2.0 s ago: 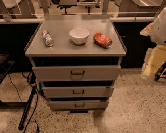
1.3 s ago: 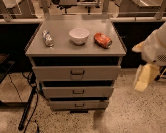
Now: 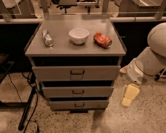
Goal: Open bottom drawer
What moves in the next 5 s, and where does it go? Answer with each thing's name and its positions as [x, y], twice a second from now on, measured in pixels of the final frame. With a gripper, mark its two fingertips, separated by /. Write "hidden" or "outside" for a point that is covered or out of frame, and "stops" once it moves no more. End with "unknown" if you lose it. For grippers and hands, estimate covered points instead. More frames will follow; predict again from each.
robot gripper with yellow fingers: [120, 71]/[124, 106] [120, 80]/[121, 116] [121, 85]/[120, 121] [119, 89]/[117, 123] [108, 97]/[107, 124] [107, 99]/[104, 127] [103, 102]/[98, 126] [103, 102]/[97, 126] [100, 103]/[93, 125] [99, 104]/[93, 125] [95, 105]/[89, 126]

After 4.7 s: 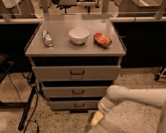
robot gripper with yellow fingers: [99, 104]/[92, 125] [94, 105]/[88, 126] [91, 106]/[85, 126] [89, 106]/[83, 126] [86, 106]/[81, 125] [84, 106]/[79, 124] [81, 106]/[77, 123] [80, 106]/[75, 122] [79, 106]/[74, 122] [76, 106]/[72, 123] [75, 107]/[71, 123]

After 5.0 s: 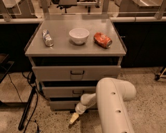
gray drawer with black handle: [79, 104] [79, 104] [79, 104] [79, 105] [79, 107] [79, 109] [79, 111] [79, 111] [79, 112] [79, 113] [79, 114]
robot gripper with yellow fingers: [75, 107]/[71, 123] [75, 106]/[70, 123] [75, 105]/[70, 122] [75, 106]/[69, 123] [76, 109]/[70, 126] [77, 113]/[72, 129] [78, 116]/[73, 132] [78, 117]/[73, 132] [78, 119]/[73, 132] [78, 120]/[74, 132] [79, 121]/[74, 132]

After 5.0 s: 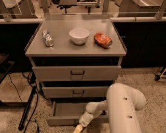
gray drawer with black handle: [79, 114] [79, 114] [79, 114] [79, 114] [79, 114] [79, 114] [79, 114] [79, 115] [79, 116] [79, 117] [79, 120]
robot gripper with yellow fingers: [79, 121]/[74, 132] [81, 124]/[77, 132] [82, 124]/[77, 132] [81, 123]/[76, 132] [80, 121]/[75, 132] [80, 122]/[75, 132] [79, 121]/[74, 132] [79, 123]/[75, 132] [80, 125]/[76, 132] [80, 127]/[76, 132] [80, 131]/[77, 132]

